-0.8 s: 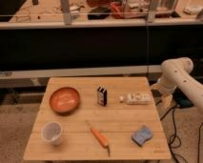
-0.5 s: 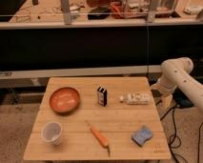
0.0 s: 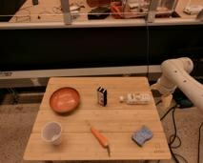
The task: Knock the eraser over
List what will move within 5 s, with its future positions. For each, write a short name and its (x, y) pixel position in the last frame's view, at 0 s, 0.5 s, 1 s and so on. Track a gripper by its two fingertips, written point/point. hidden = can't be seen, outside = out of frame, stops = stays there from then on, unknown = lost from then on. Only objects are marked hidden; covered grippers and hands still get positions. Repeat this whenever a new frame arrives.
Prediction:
robot's right gripper: (164, 108)/(150, 91) (164, 108)/(150, 91) (157, 105)/(143, 89) (153, 103)/(139, 88) (145, 102)/(131, 87) (139, 101)/(125, 88) (135, 101)/(121, 87) (133, 101)/(119, 88) (130, 101)/(116, 88) (129, 100)/(114, 88) (127, 100)/(113, 88)

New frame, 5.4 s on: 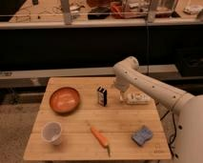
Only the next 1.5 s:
black eraser: (102, 96) (102, 96) (101, 97) (95, 113)
robot's right gripper: (122, 99)/(112, 90) (117, 96)/(114, 94) (107, 97)/(106, 96) (104, 96)/(103, 96)

